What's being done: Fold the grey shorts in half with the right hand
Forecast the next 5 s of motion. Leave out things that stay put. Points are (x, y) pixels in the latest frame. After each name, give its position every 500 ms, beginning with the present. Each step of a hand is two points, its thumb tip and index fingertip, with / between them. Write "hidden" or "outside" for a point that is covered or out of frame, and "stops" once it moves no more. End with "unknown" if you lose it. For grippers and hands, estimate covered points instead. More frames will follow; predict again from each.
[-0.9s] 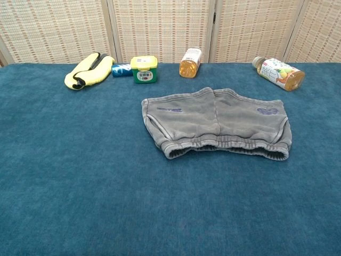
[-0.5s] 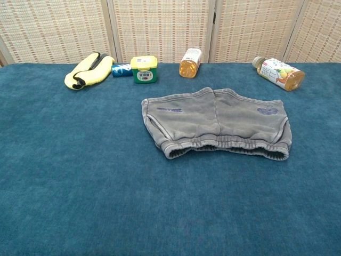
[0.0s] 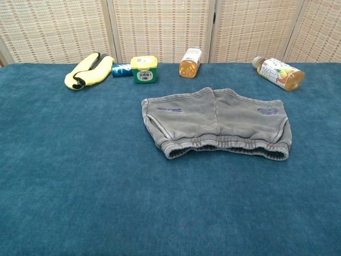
grey shorts: (217, 123) (217, 123) (217, 123) (217, 123) (217, 123) (223, 124) (240, 128) (225, 126) (212, 123) (208, 126) (207, 125)
silver five-fingered robot hand: outside (331, 131)/(307, 98) (295, 140)/(277, 117) (282, 138)/(271, 123) (282, 125)/(279, 120) (294, 119)/(290, 115) (309, 112)/(304, 110) (253, 90)/(247, 87) (203, 91)/(197, 87) (188, 114)/(178, 110) (191, 114)/(164, 90)

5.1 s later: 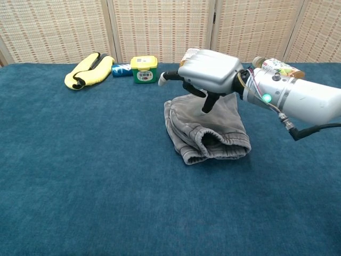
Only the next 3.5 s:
silver five-fingered robot hand: (192, 114)/(160, 85) (229, 95)/(204, 76) (230, 106)/(206, 104) (194, 140)/(171, 142) (209, 110)/(186, 108) (224, 99)/(203, 89) (246, 104)/(224, 75) (319, 81)/(297, 52)

